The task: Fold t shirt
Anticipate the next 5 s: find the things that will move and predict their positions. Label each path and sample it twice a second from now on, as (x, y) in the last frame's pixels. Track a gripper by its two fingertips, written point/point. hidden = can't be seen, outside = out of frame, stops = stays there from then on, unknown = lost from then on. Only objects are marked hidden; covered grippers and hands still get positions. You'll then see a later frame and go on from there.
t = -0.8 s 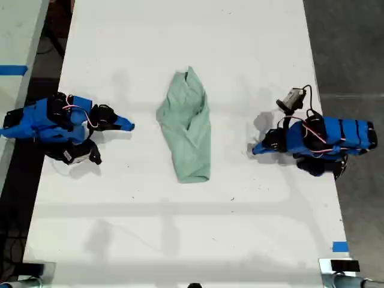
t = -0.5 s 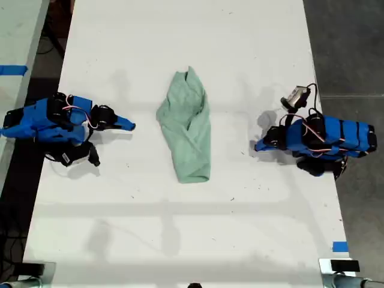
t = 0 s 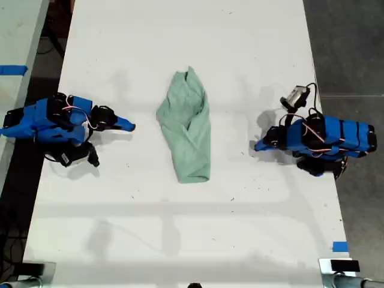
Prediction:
green t-shirt: (187, 124) (187, 124) (187, 124) (187, 124) (186, 124) (189, 112) (188, 109) stops
robot's left gripper: (135, 129)/(135, 129) (141, 132)/(141, 132) (175, 173)/(183, 174) (182, 172)/(189, 173) (185, 171)/(186, 171) (185, 142)/(186, 142) (166, 80)/(173, 77) (138, 84)/(138, 84) (128, 140)/(128, 140) (133, 142)/(134, 142) (133, 140)/(134, 140)
robot's right gripper: (256, 147)/(256, 147) (251, 152)/(251, 152) (233, 160)/(242, 158) (218, 160)/(230, 157) (204, 163)/(206, 163) (197, 132)/(198, 132) (220, 76)/(234, 80) (250, 92)/(251, 92) (255, 147)/(255, 147) (254, 155)/(257, 155) (255, 159)/(258, 158)

